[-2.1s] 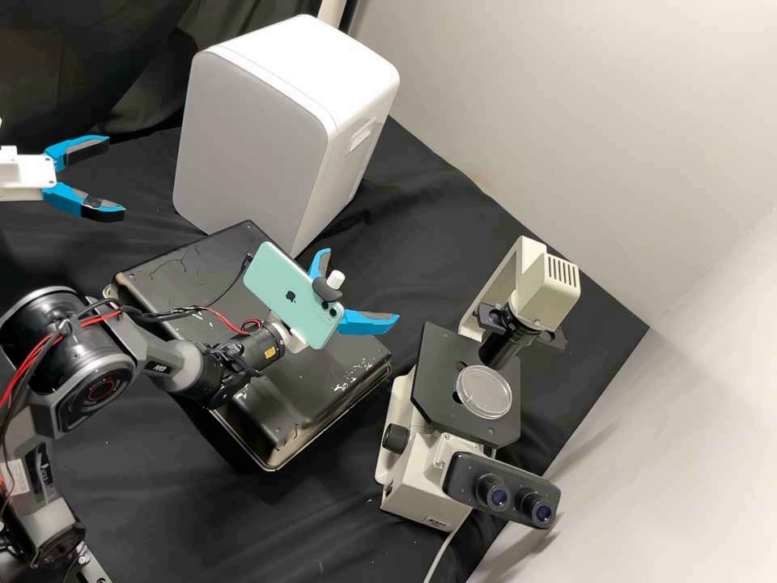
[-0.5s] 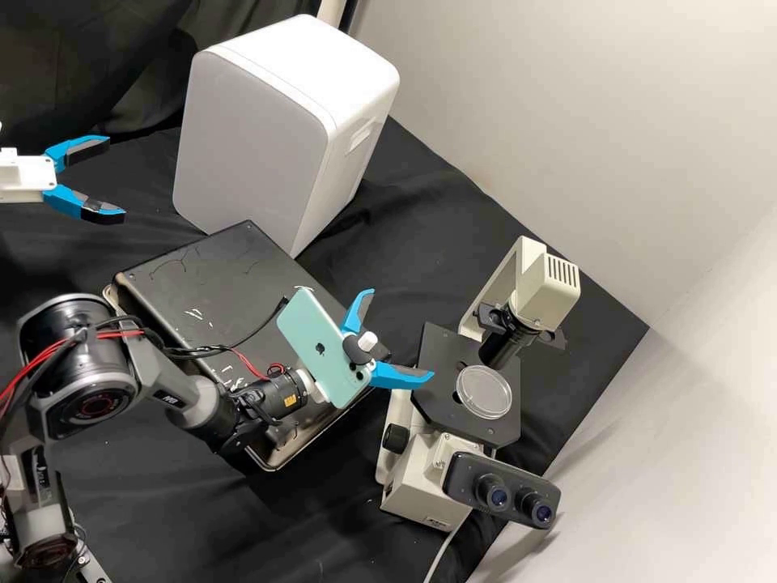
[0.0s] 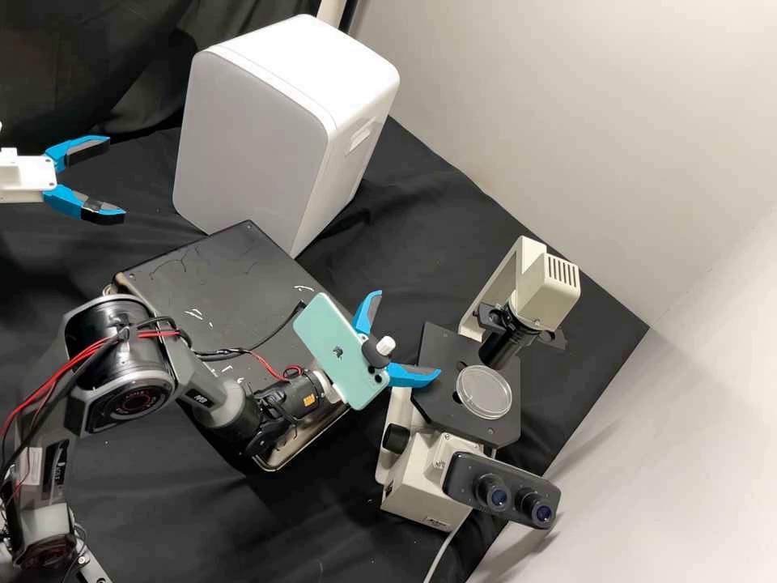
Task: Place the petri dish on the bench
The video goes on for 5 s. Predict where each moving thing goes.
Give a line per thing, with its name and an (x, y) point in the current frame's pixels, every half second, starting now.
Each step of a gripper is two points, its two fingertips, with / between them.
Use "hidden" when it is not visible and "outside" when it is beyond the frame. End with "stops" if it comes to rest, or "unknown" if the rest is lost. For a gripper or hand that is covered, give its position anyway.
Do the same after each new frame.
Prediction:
left gripper: (109, 141)/(125, 216) (109, 140)/(125, 215) (110, 142)/(125, 217) (110, 144)/(126, 219) (111, 146)/(126, 222) (112, 150)/(126, 227) (114, 154)/(126, 228) (114, 155)/(126, 229) stops
right gripper: (381, 290)/(441, 372) (393, 301)/(449, 386) (403, 306)/(458, 392) (413, 310)/(467, 397) (422, 316)/(476, 403) (430, 324)/(484, 413) (444, 332)/(498, 421) (456, 334)/(510, 424) (459, 329)/(514, 416) (463, 327)/(519, 413) (465, 329)/(522, 413)

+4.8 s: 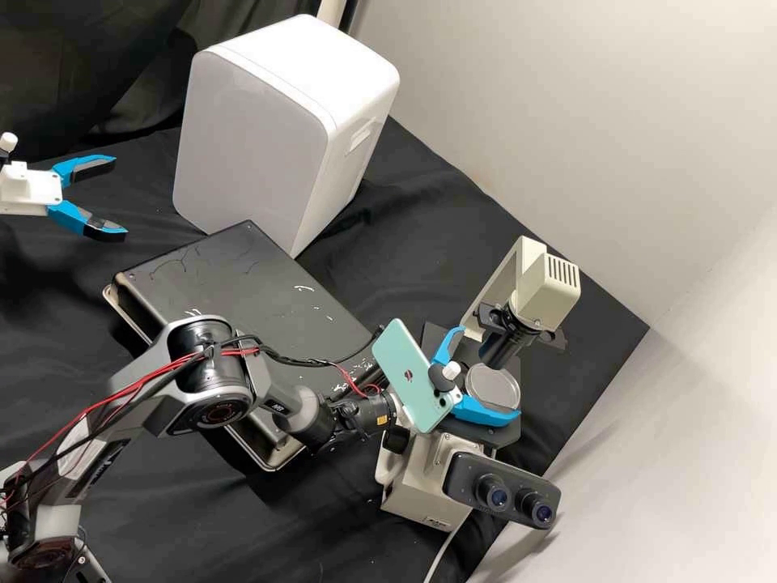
clear petri dish: (493, 389) (493, 389) (493, 389) (492, 386) (491, 380) (490, 378) (473, 375) (435, 356) (403, 340) (361, 328) (346, 313)
right gripper: (464, 328)/(521, 412) (468, 330)/(526, 414) (470, 331)/(526, 413) (476, 336)/(524, 408) (482, 342)/(522, 399) (481, 342)/(520, 395) (469, 339)/(504, 393) (432, 321)/(466, 376) (399, 305)/(434, 358) (356, 293)/(394, 343) (337, 278)/(378, 324)

